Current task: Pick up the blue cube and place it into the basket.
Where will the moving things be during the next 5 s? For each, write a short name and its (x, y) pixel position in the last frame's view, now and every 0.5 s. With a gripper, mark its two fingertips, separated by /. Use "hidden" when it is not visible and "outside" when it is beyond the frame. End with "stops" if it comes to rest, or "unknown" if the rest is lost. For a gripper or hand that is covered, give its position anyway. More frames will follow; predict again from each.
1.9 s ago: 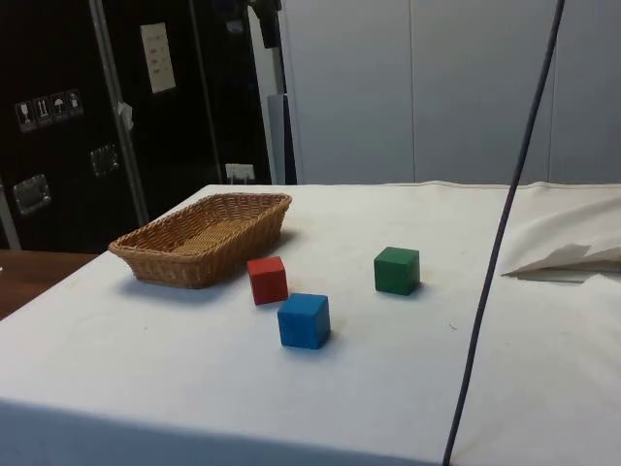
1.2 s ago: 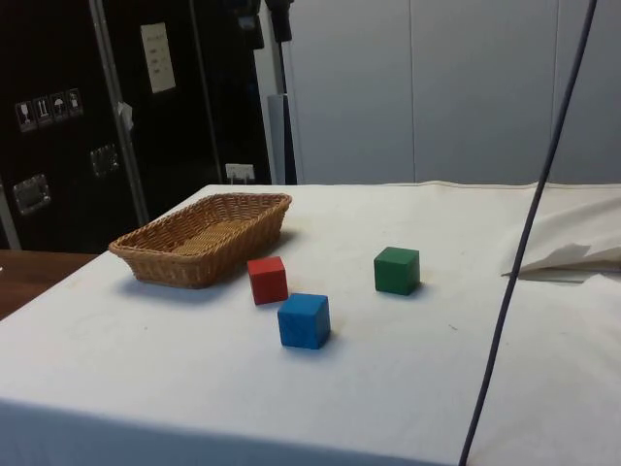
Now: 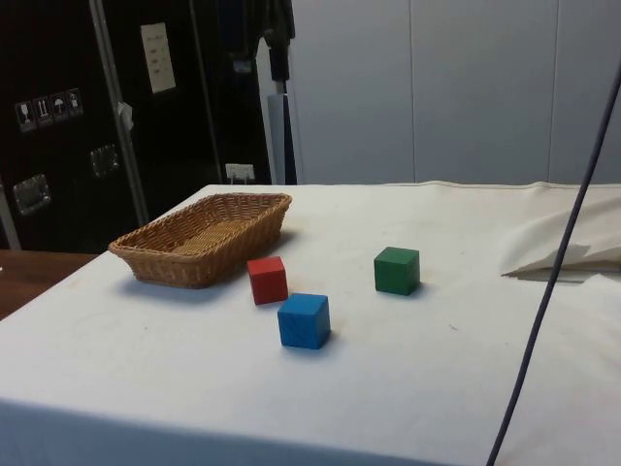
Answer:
black robot gripper: (246, 94)/(280, 80) (252, 116)/(282, 100) (261, 145)/(288, 127) (270, 180)/(297, 158) (274, 206)/(303, 182) (278, 233)/(308, 207) (282, 261)/(312, 234) (286, 292)/(312, 263) (290, 316)/(314, 285) (296, 329)/(318, 297) (300, 340)/(320, 307)

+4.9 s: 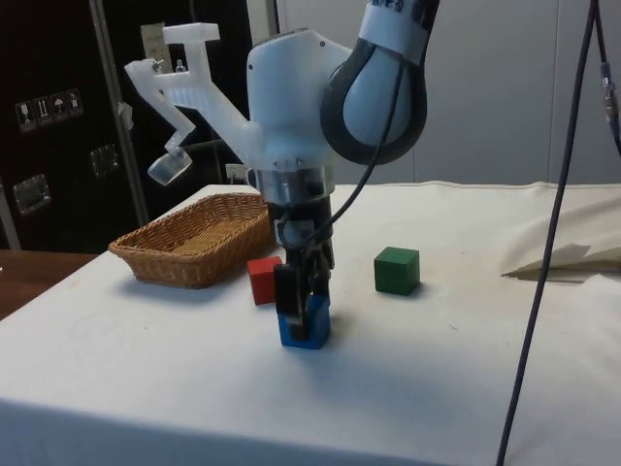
blue cube: (304, 320) (306, 318) (300, 294) (293, 257) (291, 223) (289, 191) (285, 159) (272, 145) (259, 142) (244, 138) (227, 136)
black robot gripper: (300, 340)/(321, 306) (303, 340)/(318, 310) (297, 316)/(310, 289) (290, 279)/(305, 254) (288, 246)/(303, 223) (284, 214)/(300, 194) (279, 183)/(296, 165) (266, 168)/(284, 151) (253, 164)/(271, 148) (237, 159)/(256, 144) (219, 156)/(239, 141)

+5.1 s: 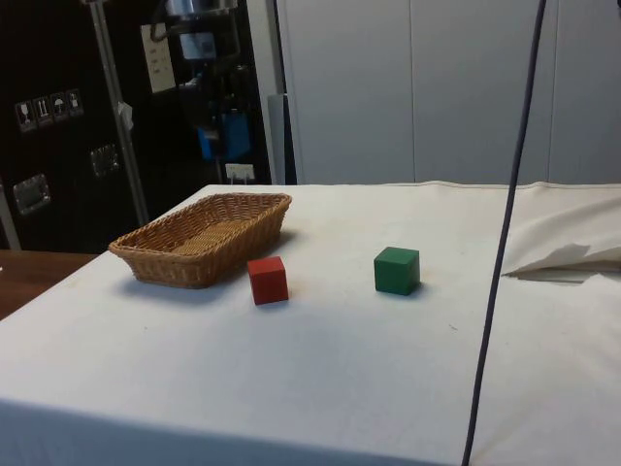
blue cube: (224, 136) (212, 137) (207, 144) (206, 150) (203, 170) (205, 194) (207, 215) (209, 227) stops
black robot gripper: (215, 155)/(236, 141) (204, 156)/(224, 141) (197, 162)/(219, 148) (196, 168)/(218, 153) (194, 188)/(216, 171) (195, 211)/(217, 193) (198, 232)/(219, 213) (199, 241)/(221, 220) (193, 235)/(223, 212) (187, 218)/(222, 196) (180, 192)/(216, 173)

